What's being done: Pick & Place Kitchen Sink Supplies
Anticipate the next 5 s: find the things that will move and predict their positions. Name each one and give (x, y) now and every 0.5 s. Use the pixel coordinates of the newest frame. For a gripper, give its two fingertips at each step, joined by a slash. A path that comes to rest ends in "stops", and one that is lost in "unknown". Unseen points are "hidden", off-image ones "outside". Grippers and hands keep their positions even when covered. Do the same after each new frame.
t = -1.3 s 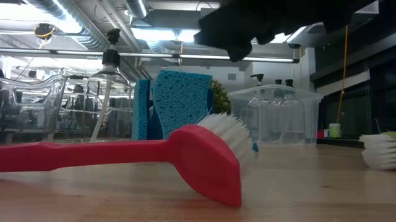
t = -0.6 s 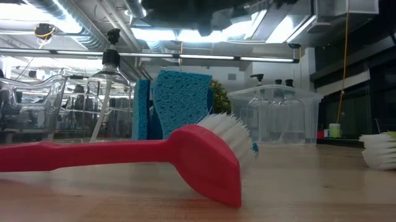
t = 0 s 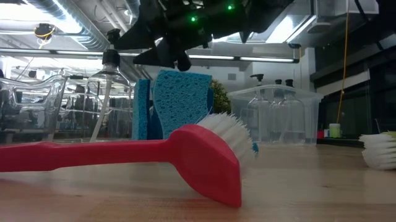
clear soap dispenser with black pump: (108, 100) (108, 100) (108, 100) (110, 96) (120, 78) (135, 55) (177, 26) (228, 21) (268, 27) (278, 37) (275, 51)
robot's right gripper: (117, 47)/(135, 60) (113, 44)/(131, 57) (90, 59)/(112, 69) (94, 61)/(109, 68) (101, 62)/(110, 66) (130, 14)/(137, 21) outside outside outside/(259, 3) (269, 18)/(275, 21) (263, 35)/(269, 37)

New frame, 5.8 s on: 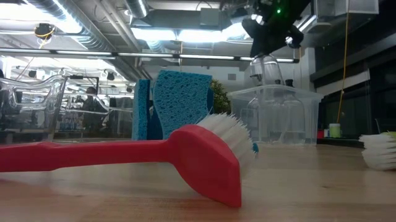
clear soap dispenser with black pump: (268, 78) (272, 96) (274, 109) (274, 109) (272, 110) (271, 110) stops
robot's right gripper: (252, 58)/(259, 58) (261, 72)/(268, 73) (267, 83)/(275, 84) (265, 84)/(276, 86) (265, 79)/(281, 81) (273, 86)/(281, 87) (269, 89)/(282, 90) (268, 82)/(280, 87) (270, 66)/(278, 74) (281, 39)/(282, 55) (324, 22)/(308, 48)

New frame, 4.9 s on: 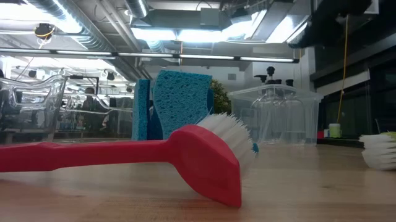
yellow-green dish brush: (382, 151) (382, 151) (382, 151) (382, 151) (371, 149) (357, 117) (326, 68) (266, 22) (189, 5) (150, 4) (156, 9)
robot's right gripper: (312, 22)/(299, 46) (371, 49)/(330, 68) outside/(356, 119) outside/(365, 146) outside/(386, 163) (392, 143)/(386, 142) (315, 73)/(313, 75) outside outside outside outside

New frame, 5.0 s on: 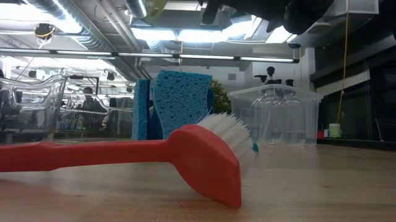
yellow-green dish brush: (156, 9) (157, 10) (154, 10) (160, 10) (163, 12) (163, 13) (159, 14) (142, 16) (133, 23) (128, 49) (133, 75)
robot's left gripper: outside outside outside (156, 0)/outside (168, 3)/outside outside (170, 1)/outside (150, 8)/(151, 7) (138, 27)/(138, 27) (128, 59)/(128, 59) (133, 85)/(133, 86)
robot's right gripper: outside outside outside outside outside outside outside (169, 22)/(172, 32) (202, 50)/(202, 58) (222, 74)/(223, 78) (231, 91)/(233, 95)

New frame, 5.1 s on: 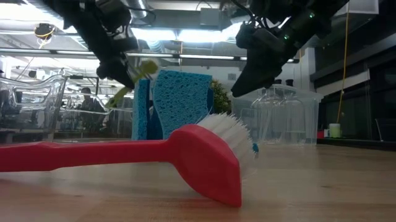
yellow-green dish brush: (134, 80) (123, 100) (118, 105) (114, 116) (110, 126) (106, 135) stops
robot's left gripper: (134, 88)/(134, 88) (127, 99)/(127, 100) (122, 103)/(122, 105) (116, 110)/(116, 111) (115, 110)/(116, 112) (122, 100)/(124, 102) (136, 72)/(138, 72) (141, 65)/(142, 65) (143, 62)/(144, 61) (143, 62)/(144, 61) (140, 65)/(141, 65)
robot's right gripper: (232, 93)/(234, 96) (233, 93)/(234, 96) (233, 93)/(234, 97) (233, 93)/(234, 97) (233, 93)/(234, 97) (242, 103)/(245, 106) (241, 101)/(245, 102) (243, 74)/(247, 75) (265, 96)/(265, 95) (278, 121)/(279, 120) (258, 142)/(262, 135)

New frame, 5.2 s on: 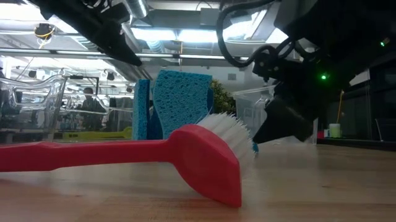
blue sponge: (182, 113) (182, 113) (182, 113) (183, 113) (197, 137) (217, 168) stops
blue dish brush: (226, 147) hidden hidden hidden hidden hidden hidden hidden (212, 106) (202, 70) (190, 24)
robot's left gripper: (141, 65)/(141, 65) (141, 64)/(141, 64) (141, 64)/(142, 64) (141, 64)/(142, 64) (141, 64)/(142, 64) (141, 64)/(142, 64) (141, 64)/(142, 63) (140, 64)/(142, 64) (143, 62)/(144, 61) (162, 34)/(163, 28) (186, 25)/(187, 17)
robot's right gripper: (255, 140)/(259, 133) (246, 139)/(252, 133) (240, 151)/(247, 144) (242, 146)/(248, 140) (245, 139)/(251, 136) (246, 150)/(252, 150) (248, 149)/(252, 148) (246, 146)/(247, 146) (225, 120)/(225, 120) (217, 61)/(218, 61) (205, 33)/(206, 34)

